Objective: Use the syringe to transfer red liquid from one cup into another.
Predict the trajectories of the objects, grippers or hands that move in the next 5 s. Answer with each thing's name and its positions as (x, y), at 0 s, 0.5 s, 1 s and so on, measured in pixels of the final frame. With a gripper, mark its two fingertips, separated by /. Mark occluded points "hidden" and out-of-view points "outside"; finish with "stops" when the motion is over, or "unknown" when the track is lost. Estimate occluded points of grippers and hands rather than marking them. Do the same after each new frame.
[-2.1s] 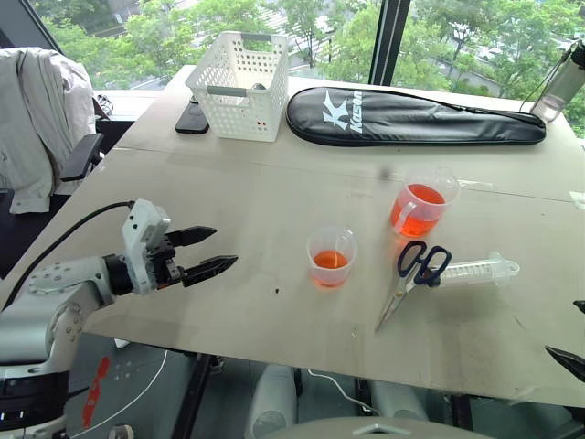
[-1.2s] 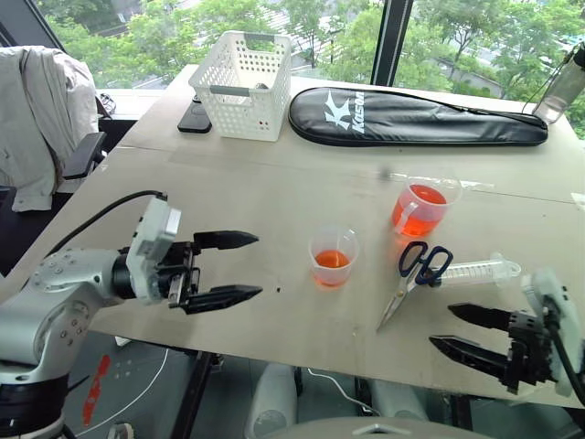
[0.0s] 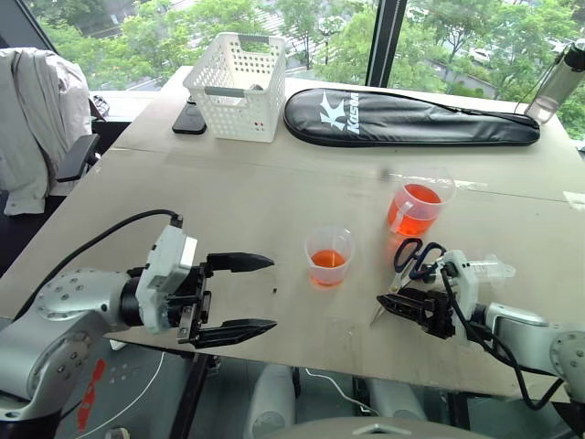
blue-handled scissors: (409, 273) (397, 265) (452, 278) (548, 259) (567, 277) (561, 273) stops
left gripper: (275, 262)/(278, 323) (271, 263)/(276, 323) (278, 259)/(282, 318) (292, 255)/(293, 313) (288, 254)/(291, 312) (290, 247)/(292, 304) (294, 248)/(297, 305) (296, 248)/(300, 304) (296, 250)/(301, 306) (294, 255)/(301, 311) (292, 260)/(300, 316)
right gripper: (386, 294)/(376, 297) (395, 291)/(386, 295) (449, 308)/(441, 312) (541, 286)/(533, 288) (563, 281)/(558, 284) (565, 245)/(529, 268) (509, 256)/(488, 273) (473, 259)/(461, 265) (461, 253)/(454, 255) (461, 258)/(455, 261) (462, 262)/(456, 267)

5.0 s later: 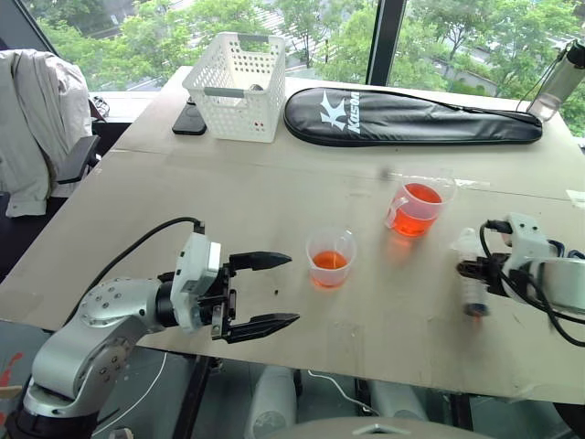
large clear plastic syringe: (473, 273) (480, 286) (476, 296) (484, 199) (485, 102) (434, 101) (430, 125) (433, 131) (435, 139) (436, 143) (437, 146)
left gripper: (292, 260)/(300, 316) (292, 256)/(299, 313) (292, 252)/(299, 309) (292, 222)/(303, 274) (294, 171)/(311, 214) (309, 59)/(338, 88) (336, 27)/(365, 67) (378, 38)/(404, 78) (412, 51)/(434, 92) (424, 61)/(443, 98) (436, 70)/(452, 103)
right gripper: (462, 262)/(456, 267) (476, 272)/(464, 284) (481, 277)/(461, 299) (490, 182)/(468, 199) (494, 91)/(468, 101) (448, 95)/(415, 103) (441, 121)/(412, 126) (446, 127)/(417, 133) (449, 135)/(420, 141) (448, 140)/(419, 146) (448, 145)/(418, 151)

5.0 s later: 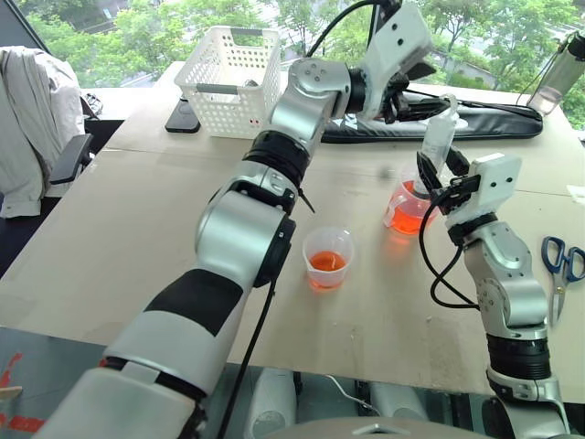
large clear plastic syringe: (437, 146) (435, 147) (429, 158) (429, 160) (430, 159) (431, 157) (431, 157) (432, 156) (433, 152) (437, 144) (450, 131)
left gripper: (436, 70)/(452, 103) (445, 91)/(448, 101) (438, 105)/(441, 115) (437, 108)/(440, 118) (438, 106)/(441, 116) (439, 105)/(441, 115) (439, 100)/(442, 110) (432, 91)/(439, 103) (399, 88)/(420, 110) (382, 108)/(406, 122) (365, 109)/(391, 122)
right gripper: (448, 145)/(418, 151) (447, 146)/(418, 152) (441, 156)/(413, 162) (441, 158)/(412, 165) (442, 157)/(413, 164) (442, 156)/(414, 162) (442, 158)/(414, 165) (443, 161)/(414, 167) (444, 159)/(414, 164) (447, 152)/(417, 156) (459, 138)/(429, 140)

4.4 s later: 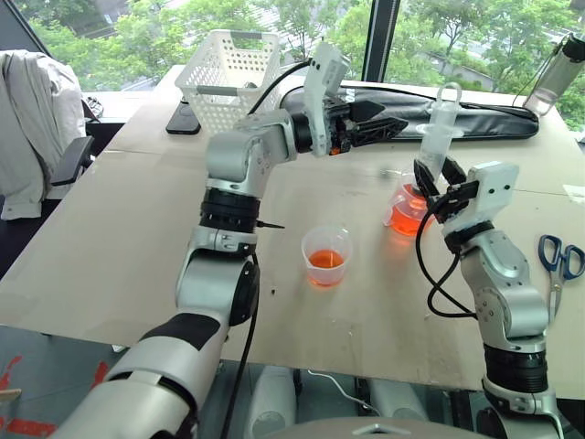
large clear plastic syringe: (434, 146) (447, 134) (461, 121) (425, 120) (383, 152) (342, 184) (334, 189) (335, 189) (335, 191) (335, 192) (331, 196)
left gripper: (385, 108)/(409, 123) (369, 109)/(394, 122) (352, 110)/(380, 122) (328, 107)/(354, 119) (317, 112)/(340, 129) (305, 118)/(325, 138) (306, 119)/(327, 140) (311, 118)/(335, 141) (315, 118)/(341, 143) (330, 128)/(343, 143) (329, 135)/(339, 148)
right gripper: (444, 155)/(415, 159) (456, 141)/(427, 143) (468, 126)/(439, 127) (429, 129)/(399, 136) (389, 157)/(362, 169) (350, 185)/(325, 202) (342, 189)/(317, 207) (343, 189)/(319, 206) (344, 192)/(319, 210) (344, 192)/(320, 209) (339, 195)/(315, 213)

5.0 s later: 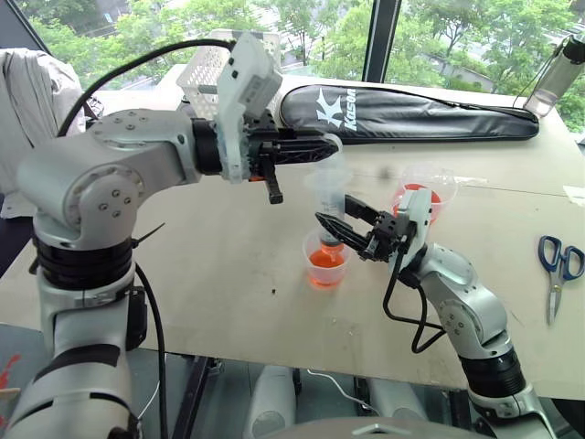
large clear plastic syringe: (331, 196) (330, 199) (328, 203) (327, 203) (331, 185) (334, 179) (331, 187) (332, 196) (297, 172) (244, 151) (229, 214)
left gripper: (329, 135)/(339, 148) (326, 142)/(337, 155) (322, 149)/(335, 162) (318, 150)/(331, 164) (322, 142)/(338, 177) (303, 172)/(321, 200) (327, 177)/(347, 198) (326, 184)/(347, 199) (287, 162)/(309, 172) (235, 139)/(254, 144) (227, 196)/(240, 202)
right gripper: (339, 195)/(315, 213) (337, 195)/(313, 214) (335, 196)/(311, 216) (335, 196)/(311, 217) (341, 179)/(315, 199) (345, 176)/(318, 197) (340, 181)/(317, 209) (338, 186)/(322, 215) (365, 181)/(347, 230) (409, 192)/(393, 247) (430, 226)/(416, 283)

